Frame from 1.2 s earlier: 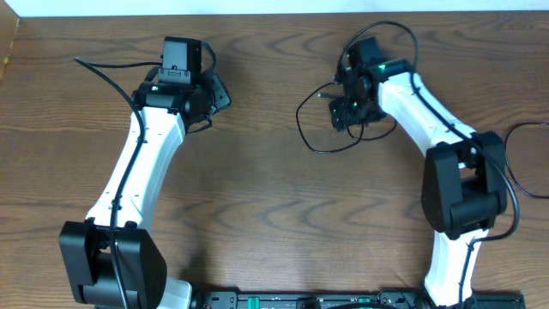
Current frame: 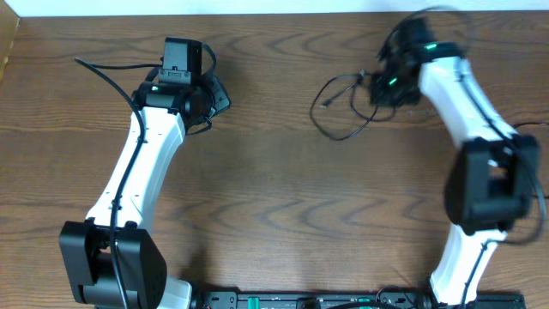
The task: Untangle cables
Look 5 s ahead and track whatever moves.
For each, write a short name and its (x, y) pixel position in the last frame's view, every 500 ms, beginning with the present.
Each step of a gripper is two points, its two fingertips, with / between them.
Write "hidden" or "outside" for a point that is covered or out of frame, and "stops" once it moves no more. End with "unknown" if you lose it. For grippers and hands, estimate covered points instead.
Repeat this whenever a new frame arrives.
thin black cable: (352, 105) (407, 82) (432, 82) (432, 82) (432, 82) (433, 83) (444, 87) (487, 93) (532, 94) stops
robot's left gripper: (211, 105)/(223, 98) (210, 106)/(223, 98) (211, 105)/(223, 97) (202, 108)/(232, 89) stops
robot's right gripper: (375, 99)/(375, 99) (478, 15)/(478, 15) outside (441, 25)/(460, 29) (386, 86)/(403, 80) (381, 99)/(401, 90) (406, 103)/(408, 103) (479, 88)/(479, 88) (534, 70)/outside (488, 34)/(513, 39) (444, 79)/(501, 74)

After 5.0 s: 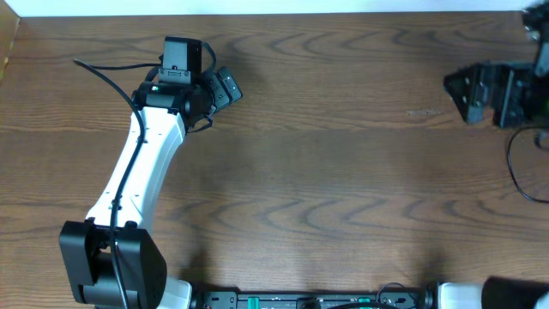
robot's left gripper: (199, 110)/(234, 88) (199, 110)/(234, 88) (199, 110)/(234, 87) (199, 110)/(234, 88) (199, 110)/(234, 88) (199, 110)/(234, 88) (184, 97)/(224, 80) (135, 155)/(178, 142) (146, 178)/(190, 171) stops
robot's right gripper: (446, 82)/(504, 76) (450, 107)/(518, 88) (431, 139)/(492, 126) (417, 167)/(469, 162) (417, 172)/(467, 170) stops

